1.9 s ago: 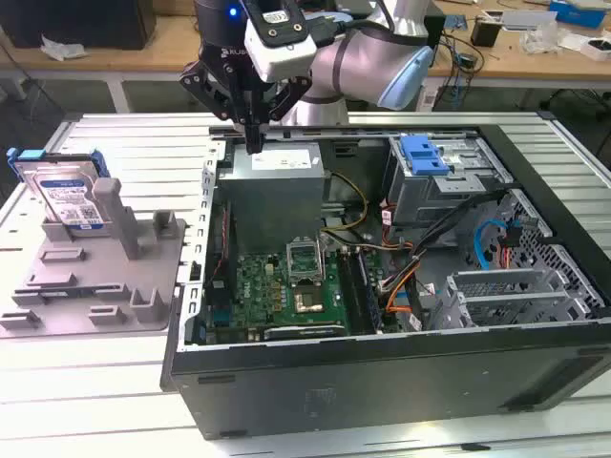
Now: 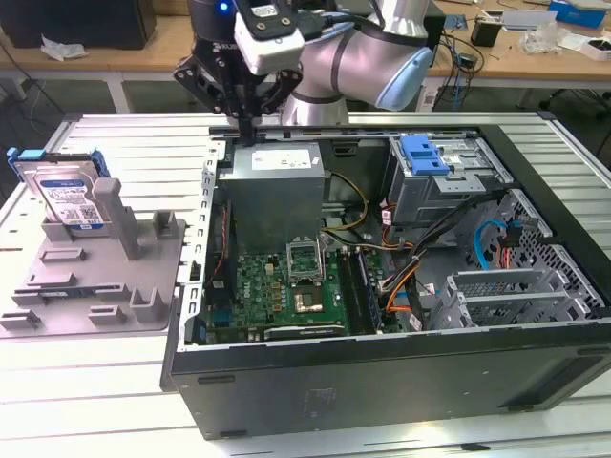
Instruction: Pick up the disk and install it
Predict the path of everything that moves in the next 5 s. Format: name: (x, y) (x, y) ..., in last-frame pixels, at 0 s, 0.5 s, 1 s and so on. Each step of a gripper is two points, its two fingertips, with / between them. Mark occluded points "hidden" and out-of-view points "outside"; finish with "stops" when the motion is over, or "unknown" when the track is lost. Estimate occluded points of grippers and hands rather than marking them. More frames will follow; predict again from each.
gripper: (256, 149)/(255, 149) (228, 144)/(227, 144) (202, 138)/(201, 138) (177, 131)/(176, 131) (160, 126)/(159, 126) (141, 122)/(141, 122) (117, 119)/(116, 119) (99, 117)/(99, 117) (81, 116)/(81, 116) (68, 116)/(68, 116) (68, 116)/(68, 116)

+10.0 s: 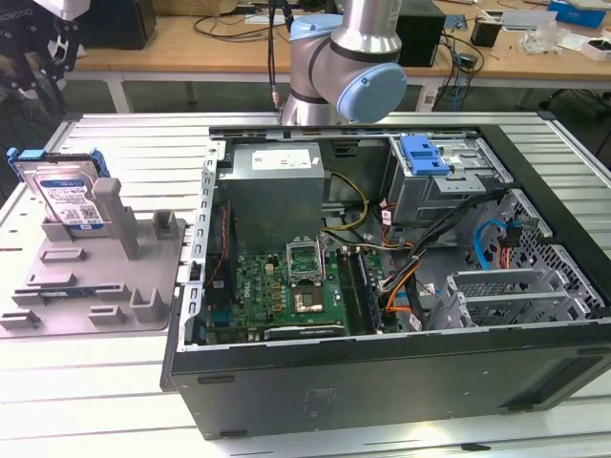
gripper: (66, 114)/(56, 118) (71, 110)/(48, 121) (69, 110)/(48, 123) (66, 111)/(48, 124) (64, 112)/(48, 126) (62, 114)/(48, 128) (52, 117)/(38, 131) (39, 122)/(25, 135) (37, 125)/(25, 138) (37, 125)/(25, 139) (40, 129)/(29, 142)

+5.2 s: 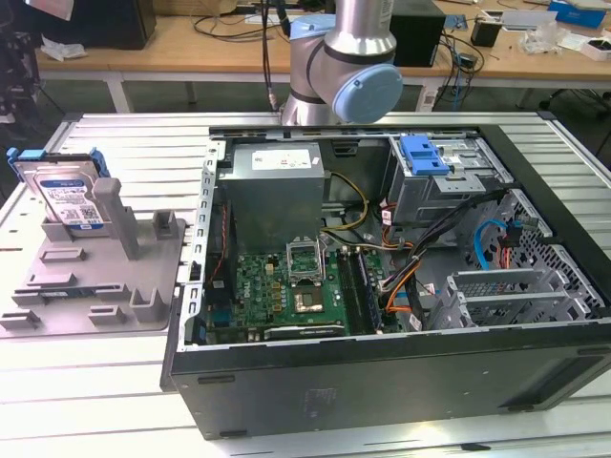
gripper: (40, 131)/(29, 144) (39, 133)/(28, 146) (39, 134)/(28, 147) (40, 136)/(28, 150) (40, 139)/(29, 152) (41, 140)/(30, 154) (41, 143)/(30, 157) (41, 146)/(30, 160) (44, 150)/(33, 164) stops

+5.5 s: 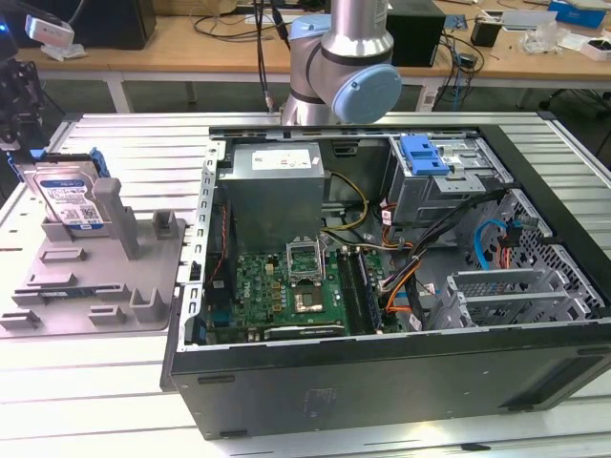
gripper: (46, 151)/(34, 168) (47, 154)/(35, 170) (47, 155)/(36, 172) (48, 157)/(38, 174) (49, 158)/(39, 175) stops

